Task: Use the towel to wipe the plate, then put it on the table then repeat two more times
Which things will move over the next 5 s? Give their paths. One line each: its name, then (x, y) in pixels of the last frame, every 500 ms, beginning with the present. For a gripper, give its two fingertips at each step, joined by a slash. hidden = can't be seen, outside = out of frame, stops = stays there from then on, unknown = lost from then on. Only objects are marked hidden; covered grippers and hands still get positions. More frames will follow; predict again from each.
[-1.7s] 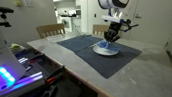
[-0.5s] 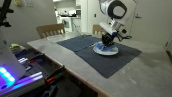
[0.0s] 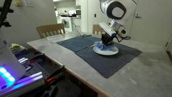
light blue towel: (105, 47) (106, 48) (110, 49) (111, 51) (105, 51) (102, 49) (104, 48) (106, 50) (105, 49) (100, 46) (96, 44)
gripper: (103, 48)/(102, 47) (104, 49)/(103, 48) (111, 51)/(109, 50) (111, 53)/(110, 52) (103, 54)/(102, 53) (99, 50)/(98, 50) (102, 50)/(101, 49) (107, 51)/(105, 50) (104, 51)/(102, 51) (99, 47)/(97, 46) (96, 44)/(94, 44)

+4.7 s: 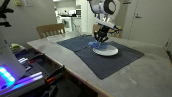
light blue towel: (98, 45) (94, 44) (91, 43) (88, 42) (88, 42) (88, 43) stops
white plate: (105, 50) (104, 49) (103, 49) stops
gripper: (98, 46)/(96, 45) (94, 44)/(92, 43) (89, 42)/(88, 41) (90, 42)/(86, 40) (96, 36)/(88, 31) (95, 34)/(87, 30) (96, 35)/(87, 30) (96, 36)/(88, 32) (96, 34)/(87, 29) (95, 34)/(86, 30) (91, 33)/(81, 30)

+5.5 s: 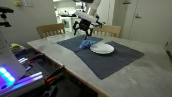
gripper: (85, 40)/(75, 35) (87, 43)/(78, 39) (86, 44)/(78, 40) (87, 44)/(78, 41) (85, 47)/(78, 44) (82, 49)/(79, 48) (82, 48)/(80, 48) (86, 45)/(80, 43) (87, 43)/(80, 41) (85, 43)/(82, 42) (85, 42)/(84, 42)

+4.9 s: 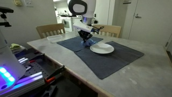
light blue towel: (88, 43) (95, 40) (102, 38) (108, 35) (109, 38) (105, 43) (104, 45) (106, 46) (107, 47) (106, 47) (104, 47)
gripper: (84, 42)/(84, 42) (88, 40)/(87, 40) (96, 33)/(96, 33) (104, 28)/(104, 28) (104, 27)/(104, 28) (98, 36)/(97, 36) (100, 39)/(99, 39) (104, 43)/(104, 43) (106, 46)/(105, 46) (103, 51)/(103, 51) (97, 49)/(97, 49)

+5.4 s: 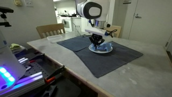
light blue towel: (102, 47) (103, 46) (104, 46) (105, 45) (109, 47) (109, 48) (105, 48) (100, 46) (94, 42) (84, 38) (76, 35)
gripper: (96, 48)/(95, 48) (96, 48)/(95, 48) (97, 47)/(97, 47) (101, 47)/(101, 47) (106, 49)/(106, 49) (101, 51)/(101, 51) (96, 50)/(96, 50) (92, 46)/(91, 46) (87, 39)/(86, 39) (77, 33)/(76, 33) (70, 27)/(69, 27)

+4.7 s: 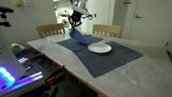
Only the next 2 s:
light blue towel: (78, 36) (74, 35) (73, 42) (72, 44) (71, 45)
gripper: (73, 30)/(72, 30) (70, 28)/(69, 28) (69, 37)/(69, 37) (69, 41)/(68, 41) (74, 32)/(69, 30)

